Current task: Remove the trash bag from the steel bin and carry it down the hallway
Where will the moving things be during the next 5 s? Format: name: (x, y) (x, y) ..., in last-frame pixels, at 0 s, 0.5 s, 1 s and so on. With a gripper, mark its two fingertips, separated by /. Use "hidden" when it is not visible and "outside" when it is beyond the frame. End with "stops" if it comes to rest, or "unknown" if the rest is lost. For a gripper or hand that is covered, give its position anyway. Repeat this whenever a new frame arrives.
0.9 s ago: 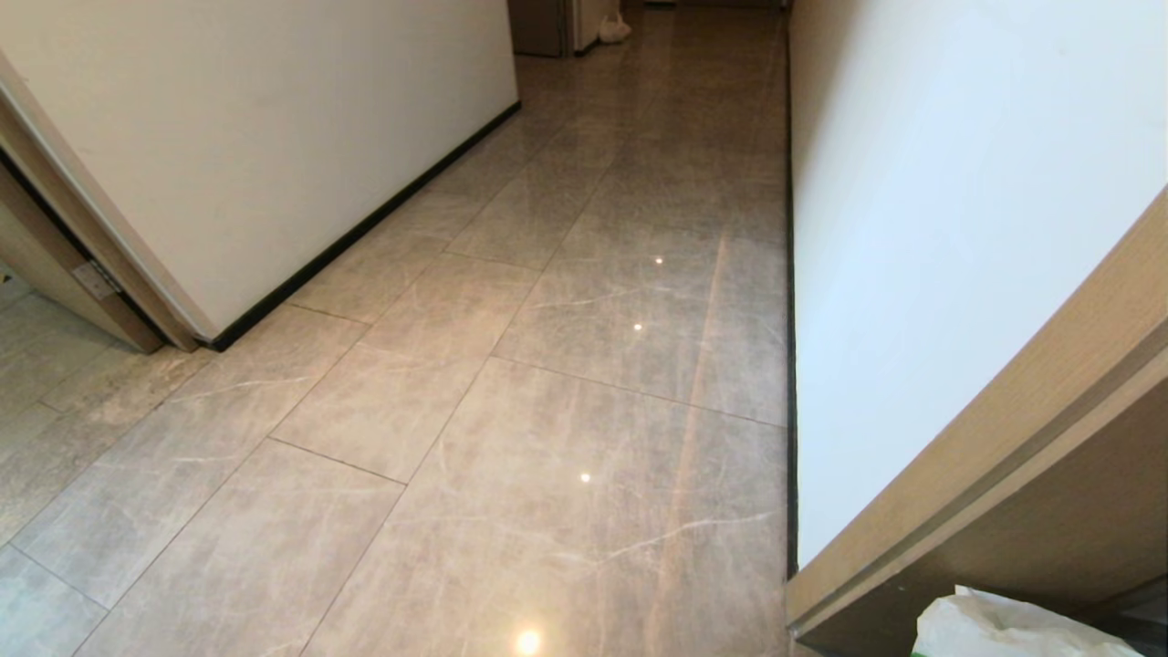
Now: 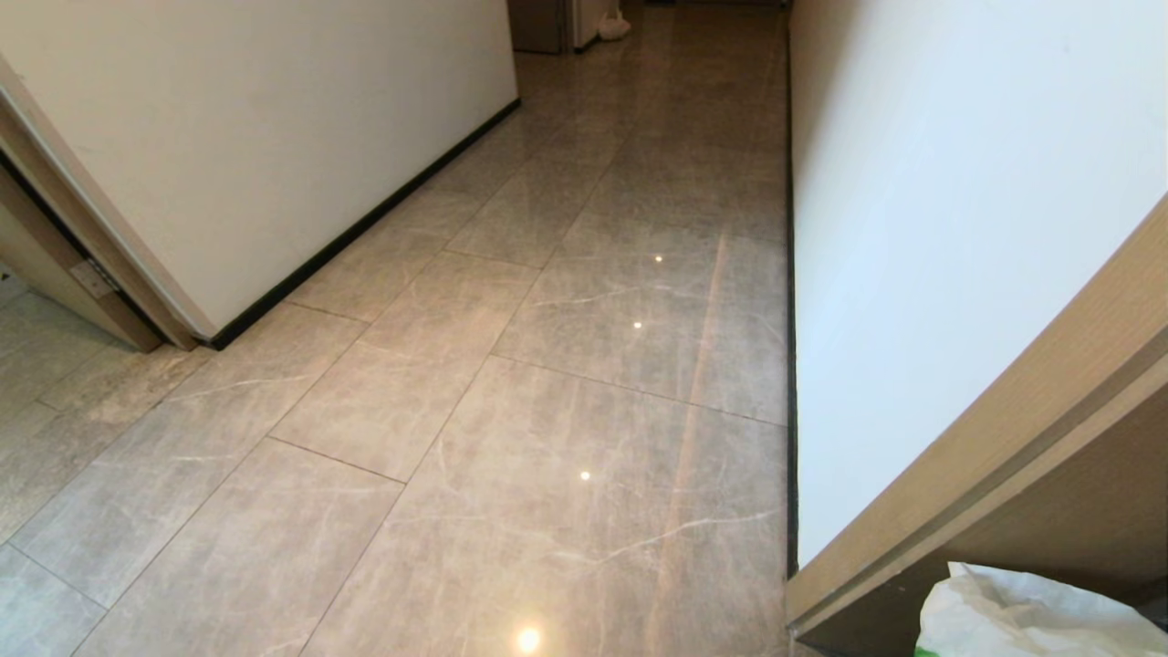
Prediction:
white plastic bag with green print: (1037, 622) (1043, 626) (1028, 608) (966, 585) (916, 578) (834, 544) (819, 546) (766, 563) (759, 572) (752, 581) (746, 588)
robot gripper: outside outside (1091, 575)/(1102, 566) (985, 520)/(996, 512) (916, 514)/(929, 504) (867, 507)/(910, 481) (855, 522)/(913, 482) (812, 488)/(872, 451) (863, 549)/(917, 506) (914, 610)/(963, 562) (951, 655)/(996, 602)

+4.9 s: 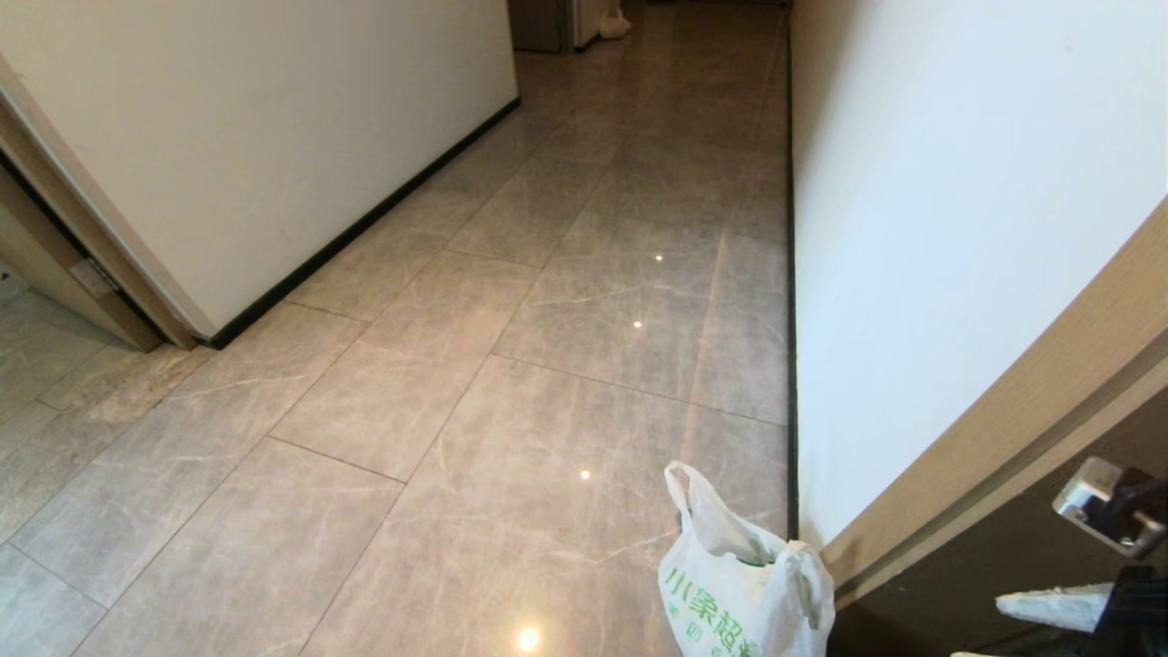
white plastic bag with green print: (746, 588) (746, 588) (746, 588) (746, 588) (746, 588) (746, 588) (746, 588) (746, 588) (743, 597) (740, 608) (737, 615)

